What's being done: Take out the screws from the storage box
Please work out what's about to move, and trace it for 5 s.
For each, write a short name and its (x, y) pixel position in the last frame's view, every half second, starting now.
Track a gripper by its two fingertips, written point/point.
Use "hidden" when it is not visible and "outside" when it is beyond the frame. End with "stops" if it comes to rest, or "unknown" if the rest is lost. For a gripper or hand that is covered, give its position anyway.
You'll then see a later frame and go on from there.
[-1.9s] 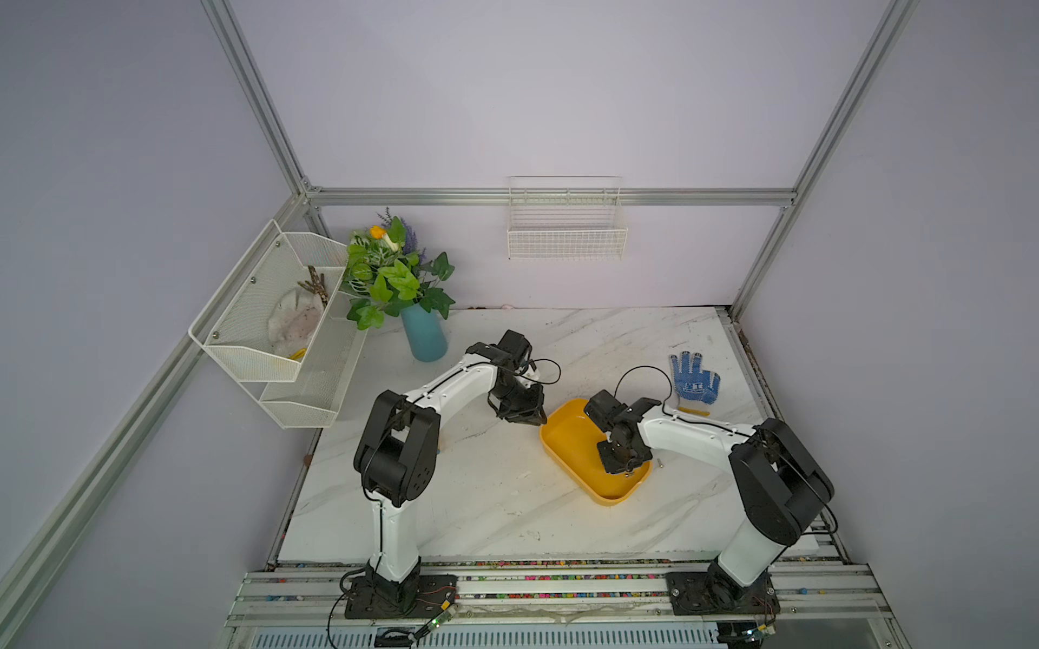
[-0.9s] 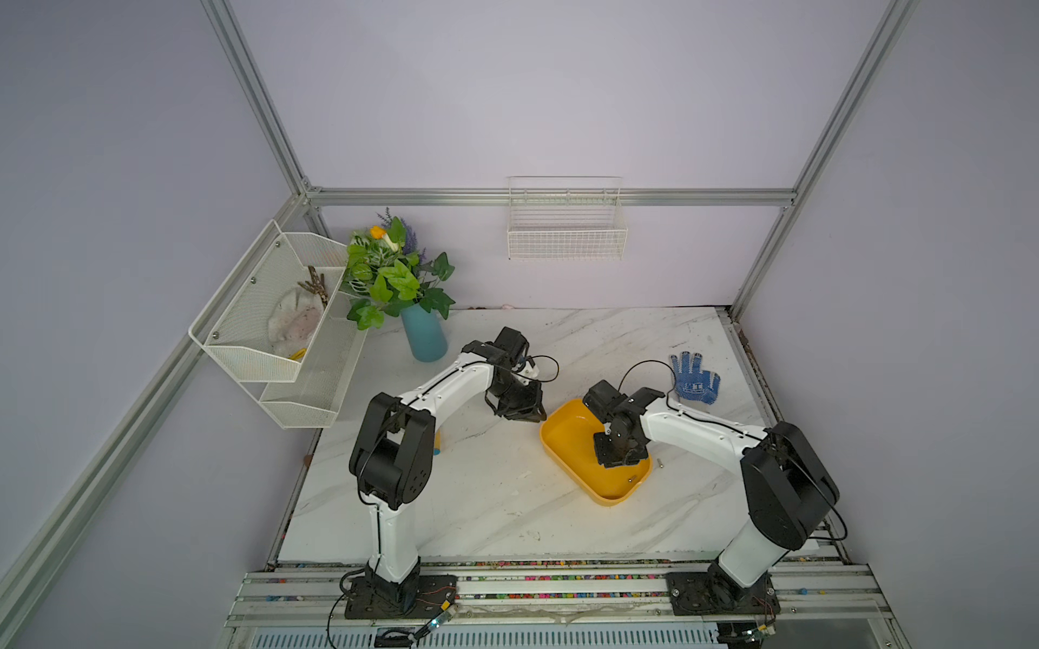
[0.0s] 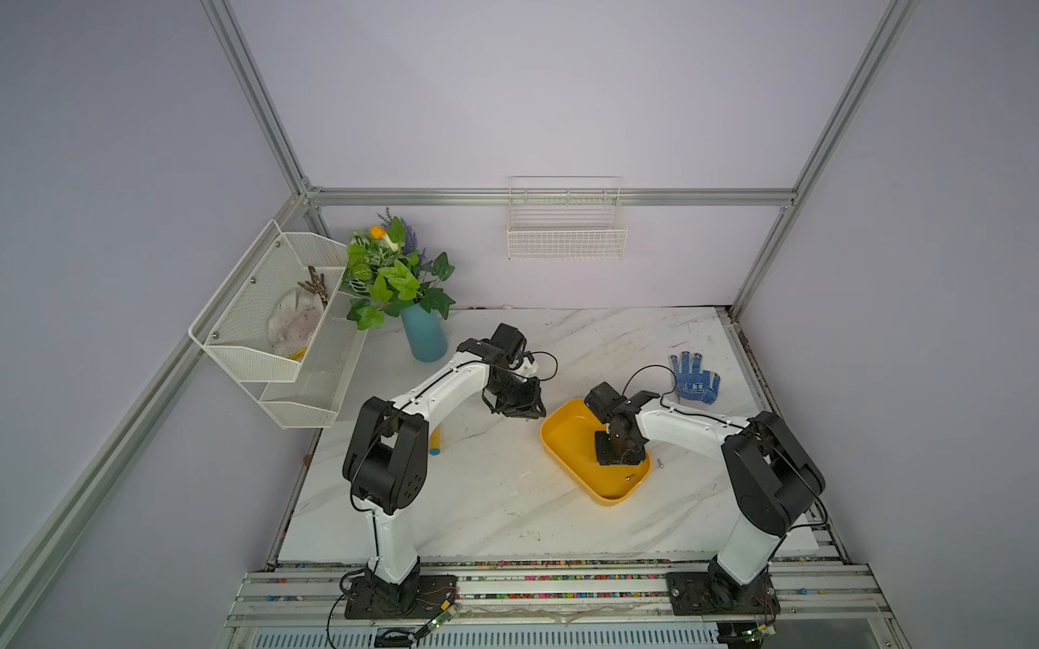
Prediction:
robot's right gripper: (604, 460)/(621, 460) (602, 457)/(617, 456) (603, 452)/(609, 451) (604, 451)/(606, 450) (606, 449)/(608, 449) (624, 408)/(625, 408) (656, 432)/(658, 432) (654, 442)/(655, 442) (649, 441)/(660, 441) (640, 411)/(651, 411) (613, 441)/(624, 441)

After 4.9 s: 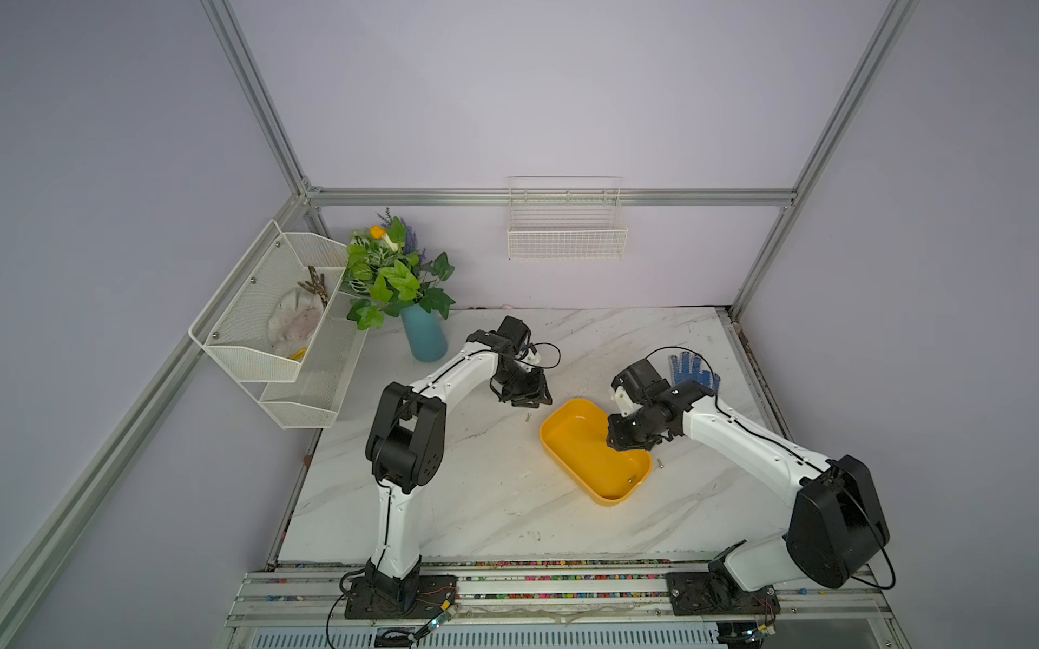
small metal screw: (632, 482) (632, 482) (632, 482) (636, 472) (643, 459) hidden hidden (640, 482) (638, 485) (635, 485) (629, 492)
robot's left gripper: (539, 405)/(551, 402) (545, 403)/(558, 400) (550, 406)/(562, 404) (552, 416)/(559, 415) (553, 424)/(556, 424) (545, 432)/(550, 431) (543, 439)/(549, 438) (538, 428)/(545, 426) (539, 430)/(551, 426) (546, 424)/(558, 420) (510, 408)/(519, 404)
robot's right gripper: (609, 442)/(619, 442) (618, 436)/(630, 436) (619, 438)/(630, 438) (618, 439)/(630, 439) (621, 448)/(631, 448) (625, 450)/(636, 450) (614, 454)/(623, 453) (584, 469)/(591, 467) (596, 470)/(605, 468) (587, 463)/(596, 461) (554, 480)/(561, 476)

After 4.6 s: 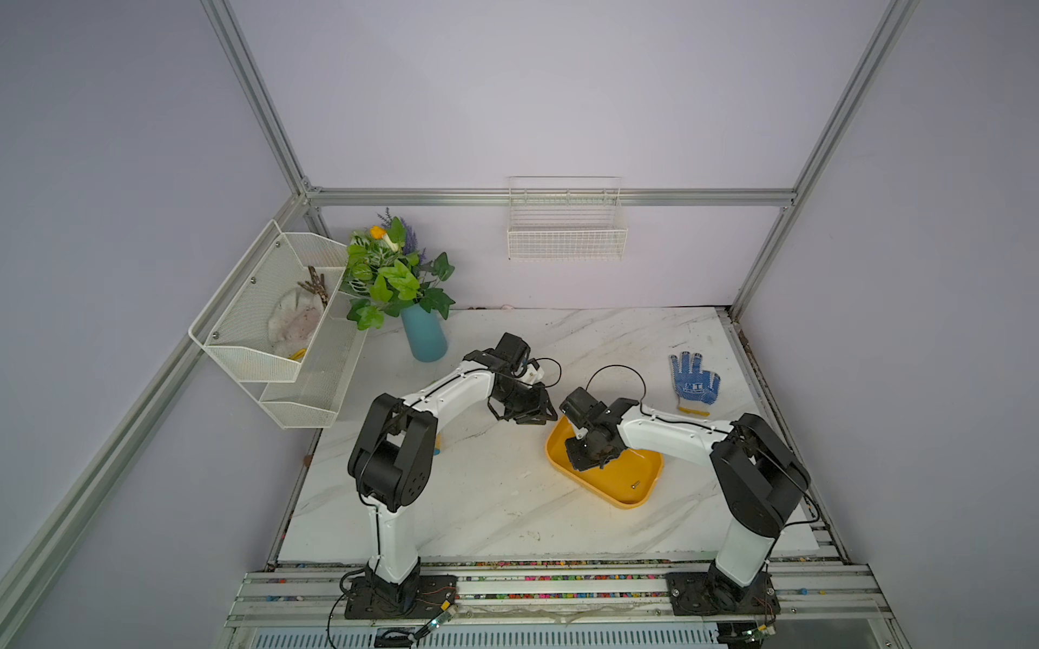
small metal screw: (635, 485) (628, 493) (629, 496) (631, 493) (635, 488) (643, 487) (645, 489) (642, 488) (641, 484) (646, 473) (651, 461)
robot's left gripper: (546, 422)/(556, 418) (512, 410)/(520, 406) (543, 429)/(555, 425) (546, 421)/(558, 417) (548, 425)/(559, 422) (556, 427)/(565, 424) (548, 431)/(560, 431) (568, 417)/(578, 419) (567, 430)/(577, 433) (563, 441)/(569, 443) (562, 450)/(566, 451)
robot's right gripper: (575, 463)/(584, 461) (555, 482)/(562, 478) (594, 473)/(606, 469) (620, 454)/(634, 451) (617, 456)/(630, 453) (607, 454)/(618, 451) (615, 451)/(628, 449) (626, 445)/(639, 444) stops

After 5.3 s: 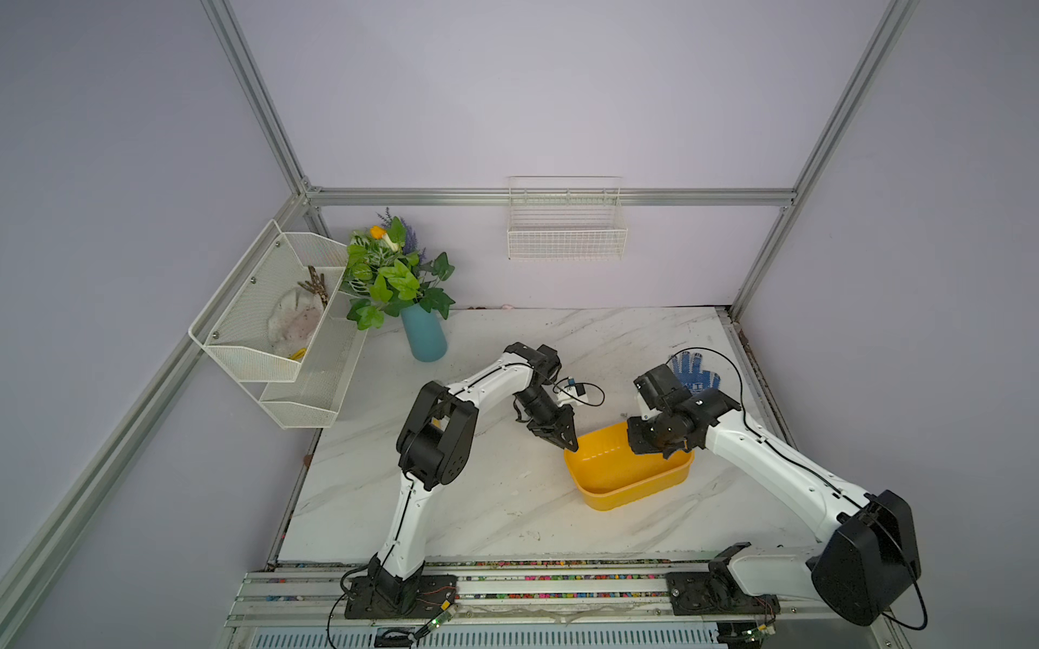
yellow storage box: (627, 466) (619, 482) (609, 485) (598, 479) (590, 474) stops
robot's left gripper: (573, 450)/(576, 451) (566, 477)/(569, 477) (547, 471)/(548, 471) (536, 458)/(542, 459) (534, 453)/(546, 455) (530, 445)/(544, 446) (527, 440)/(542, 440) (526, 444)/(540, 444) (525, 444)/(539, 444) (523, 449)/(538, 449) (517, 455)/(532, 453)
robot's right gripper: (630, 442)/(643, 442) (625, 445)/(637, 445) (622, 450)/(634, 449) (615, 466)/(626, 465) (608, 457)/(619, 454) (598, 455)/(613, 446) (593, 460)/(607, 450) (593, 458)/(603, 451) stops

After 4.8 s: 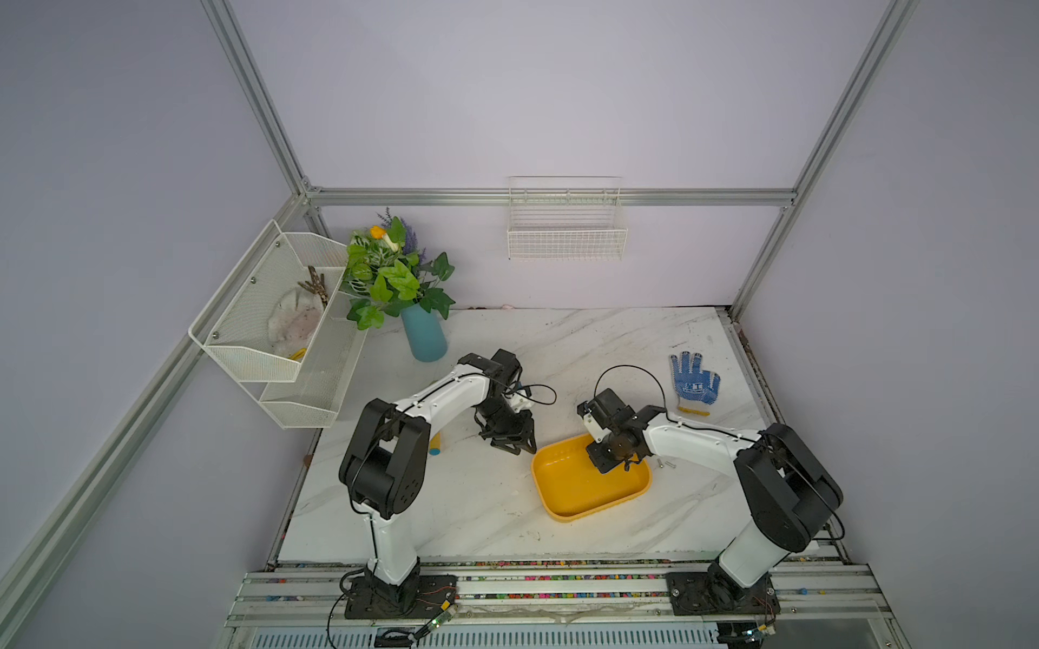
robot's right gripper: (597, 459)/(600, 457) (598, 456)/(601, 454) (590, 460)/(601, 456) (584, 460)/(596, 456) (586, 453)/(598, 450) (591, 452)/(598, 450) (594, 456)/(600, 454) (598, 454)/(600, 454) (614, 423)/(615, 423) (653, 437)/(654, 437) (649, 449)/(651, 449)

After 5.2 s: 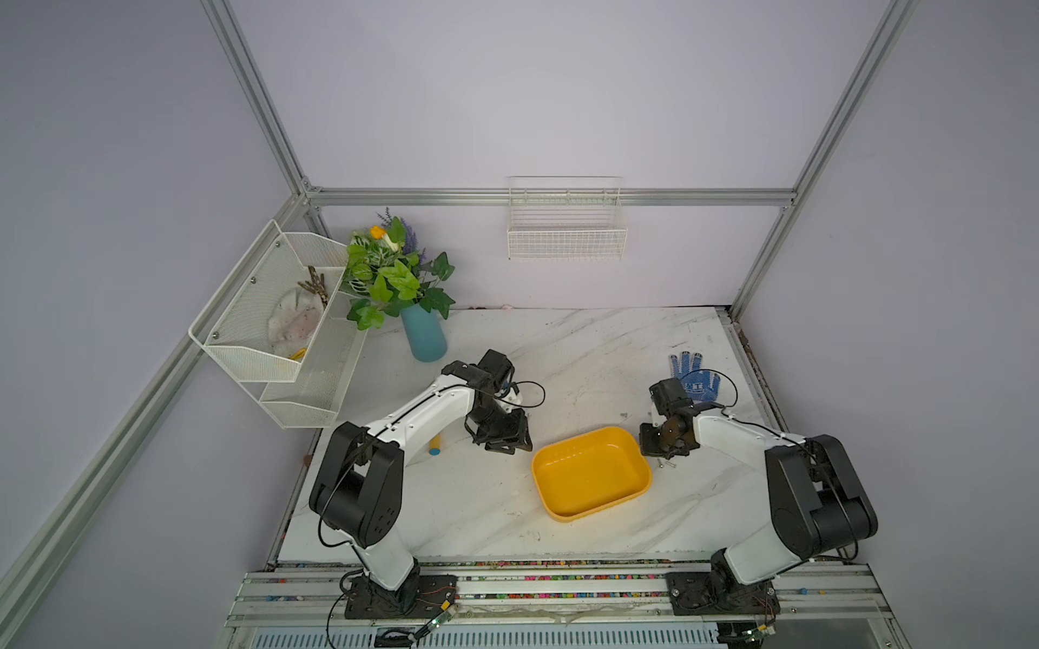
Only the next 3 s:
robot's left gripper: (515, 452)/(531, 449) (515, 452)/(531, 449) (483, 421)/(520, 417) (410, 404)/(452, 407) (401, 404)/(440, 403) stops
robot's right gripper: (648, 449)/(649, 449) (646, 444)/(655, 445) (638, 409)/(677, 412) (662, 394)/(702, 398) (665, 395)/(704, 399) (663, 390)/(702, 392) (660, 388)/(699, 389)

